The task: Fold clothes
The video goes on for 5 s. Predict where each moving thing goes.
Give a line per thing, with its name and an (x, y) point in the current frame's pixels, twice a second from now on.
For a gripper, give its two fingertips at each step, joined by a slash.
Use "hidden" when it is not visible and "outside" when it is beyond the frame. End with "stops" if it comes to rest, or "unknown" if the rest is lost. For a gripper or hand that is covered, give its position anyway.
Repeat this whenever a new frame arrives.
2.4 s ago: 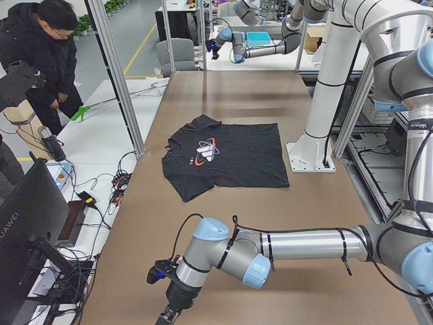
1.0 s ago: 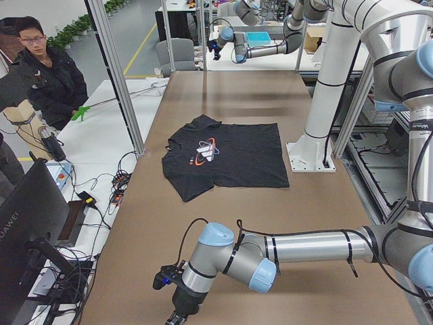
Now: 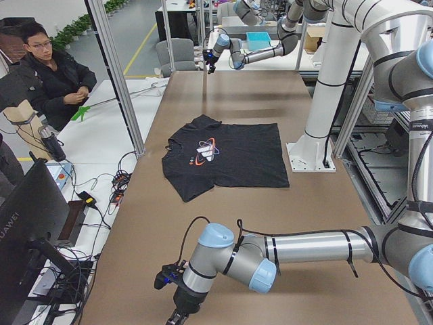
left gripper: outside outside (153, 324)/(157, 324) (153, 324)/(157, 323) (152, 324)/(156, 322) (153, 324)/(156, 321) (154, 324)/(158, 321) (155, 324)/(158, 321) (155, 314)/(158, 310) (156, 278)/(159, 274) (157, 242)/(159, 238)
right gripper: (208, 74)/(210, 73) (204, 90)/(206, 88) (201, 105)/(202, 103) (200, 113)/(201, 111) (202, 116)/(203, 113) (202, 116)/(202, 115) (198, 116)/(199, 115) (200, 122)/(200, 121) (202, 127)/(203, 126) stops

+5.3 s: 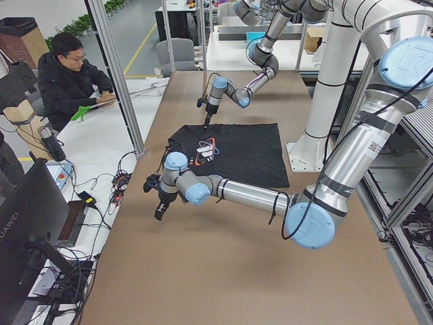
left gripper: (157, 220)/(159, 216) (172, 204)/(173, 200) (179, 204)/(181, 200) (184, 198)/(186, 195) (188, 186)/(189, 184) (192, 174)/(193, 172) (193, 165)/(194, 163) (193, 161)/(195, 158) (198, 163)/(201, 160) (219, 171)/(222, 168) (230, 176)/(232, 172)
right gripper: (205, 129)/(206, 127) (206, 128)/(207, 125) (206, 128)/(207, 125) (206, 128)/(206, 125) (206, 128)/(206, 125) (206, 127)/(206, 125) (206, 127)/(206, 125) (206, 127)/(207, 125) (207, 127)/(208, 124) (219, 123)/(220, 121) (238, 123)/(239, 121)

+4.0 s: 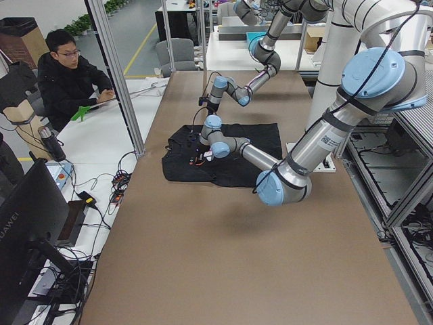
left gripper: (198, 162)/(200, 160) (219, 171)/(221, 168) (230, 176)/(232, 172) (232, 178)/(234, 174) (236, 179)/(238, 175) (241, 179)/(243, 176) (248, 180)/(250, 177) (267, 184)/(268, 180) (286, 188)/(286, 184) (289, 188)/(289, 186) (289, 185)/(289, 184)
right gripper: (206, 127)/(207, 125) (219, 124)/(220, 121) (237, 123)/(238, 121) (261, 125)/(262, 123) (276, 125)/(277, 123) (278, 122)/(278, 120) stops

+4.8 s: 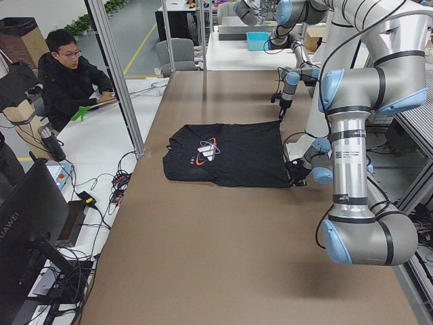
black T-shirt: (227, 154) (228, 153) (228, 153) (225, 153) (217, 153) (210, 153) (204, 152) (200, 152) stops
left gripper: (289, 188)/(289, 186) (289, 180)/(289, 179) (288, 173)/(288, 172) (279, 167)/(279, 166) (254, 165)/(255, 164) (231, 167)/(232, 166) (207, 169)/(208, 168) (191, 172)/(192, 171) (182, 177)/(183, 175) (177, 181)/(178, 178) (175, 183)/(177, 180)
right gripper: (279, 121)/(280, 120) (279, 119)/(279, 118) (278, 118)/(279, 116) (267, 115)/(268, 113) (242, 111)/(243, 109) (225, 110)/(226, 108) (209, 109)/(209, 107) (197, 111)/(198, 109) (191, 116)/(192, 114) (197, 119)/(198, 117) (212, 120)/(214, 118)

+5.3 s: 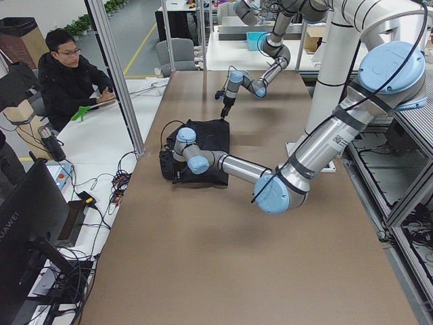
black T-shirt: (198, 152) (198, 153) (199, 153) (211, 151) (232, 147) (242, 146) stops
left gripper: (173, 184)/(176, 181) (173, 185)/(176, 183) (172, 186)/(175, 184) (173, 186)/(176, 183) (174, 184)/(179, 181) (186, 178)/(190, 176) (202, 170)/(207, 168) (217, 174)/(221, 172) (230, 183)/(234, 181) (232, 185)/(236, 184) (227, 182)/(230, 181)
right gripper: (221, 121)/(223, 118) (224, 121)/(226, 119) (227, 121)/(229, 120) (244, 121)/(245, 119) (270, 120)/(271, 119) (277, 121)/(279, 120) (275, 123)/(277, 123) (272, 124)/(274, 123) (268, 123)/(271, 123) stops

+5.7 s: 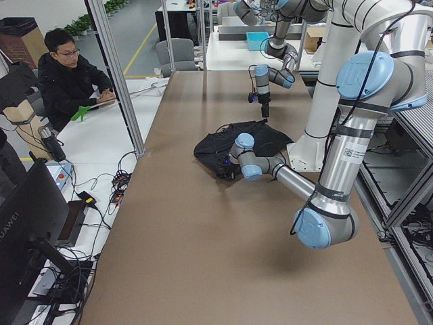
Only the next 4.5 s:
black T-shirt: (242, 147) (228, 151) (223, 151) (217, 152) stops
left gripper: (220, 178)/(222, 178) (184, 173)/(186, 173) (176, 172)/(178, 172) (167, 170)/(169, 170) (164, 173)/(168, 172) (165, 176)/(170, 175) stops
right gripper: (265, 123)/(267, 122) (262, 122)/(264, 121) (256, 124)/(259, 124) (250, 126)/(253, 126) (248, 134)/(252, 133) (250, 140)/(255, 140) (253, 141)/(258, 140) (256, 142)/(260, 141) stops

